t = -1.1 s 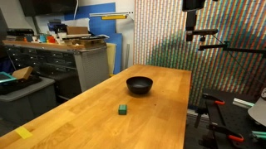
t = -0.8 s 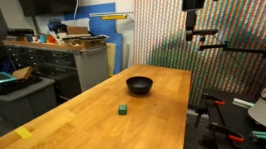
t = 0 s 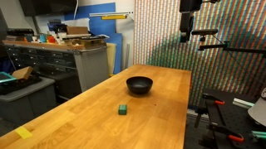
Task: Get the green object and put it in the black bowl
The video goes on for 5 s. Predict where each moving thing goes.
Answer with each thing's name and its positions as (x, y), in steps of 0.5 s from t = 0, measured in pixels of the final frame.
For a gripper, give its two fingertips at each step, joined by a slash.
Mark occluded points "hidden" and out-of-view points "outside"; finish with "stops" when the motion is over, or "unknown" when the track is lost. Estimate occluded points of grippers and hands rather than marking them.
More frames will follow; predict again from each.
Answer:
green block: (123, 110) (123, 110) (123, 110) (123, 110) (123, 110) (123, 110) (123, 110) (122, 109) (121, 108) (121, 99) (126, 85)
gripper: (186, 41)/(183, 43) (178, 50)/(170, 52) (169, 66)/(157, 70) (155, 78)/(141, 82) (141, 89)/(125, 93) (133, 97)/(116, 99) (131, 104)/(114, 106) (131, 110)/(116, 112) (126, 111)/(118, 112) (123, 102)/(115, 103) (129, 85)/(121, 85)

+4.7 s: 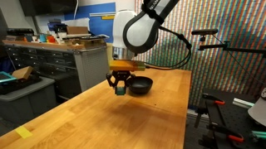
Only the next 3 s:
green block: (121, 91) (131, 79) (136, 80) (140, 82) (142, 86) stops
gripper: (124, 93)/(116, 94) (133, 81)/(127, 81) (140, 79)/(134, 79) (144, 83)/(136, 84) (145, 80)/(131, 81) (141, 69)/(128, 70) (150, 62)/(138, 66)

